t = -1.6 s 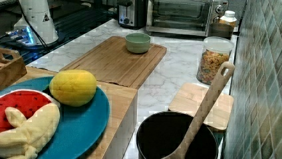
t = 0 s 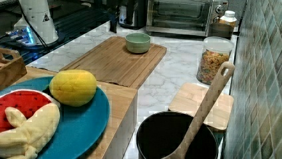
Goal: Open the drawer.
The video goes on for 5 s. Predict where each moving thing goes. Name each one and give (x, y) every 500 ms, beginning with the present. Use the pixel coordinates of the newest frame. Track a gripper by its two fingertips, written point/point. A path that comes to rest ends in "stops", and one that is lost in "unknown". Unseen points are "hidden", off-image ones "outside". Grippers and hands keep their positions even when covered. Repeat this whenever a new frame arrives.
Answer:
wooden drawer: (58, 105) (58, 105) (58, 105) (58, 105) (58, 105) (58, 105) (58, 105) (59, 104) (62, 100) (69, 92) (84, 75)
black robot gripper: (113, 33)/(130, 25) (103, 42)/(119, 34) (92, 51)/(109, 43) (87, 58)/(105, 50) (83, 66)/(101, 57) (77, 74)/(99, 66) (73, 80)/(98, 74) (73, 84)/(99, 78) (80, 80)/(103, 74) (90, 72)/(110, 66) (104, 58)/(121, 53)

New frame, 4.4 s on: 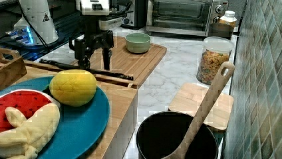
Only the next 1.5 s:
wooden drawer: (64, 98) (83, 76) (87, 72) (90, 69)
black robot gripper: (85, 76)/(107, 70) (104, 58)/(120, 54) (106, 54)/(122, 49) (108, 50)/(124, 44)

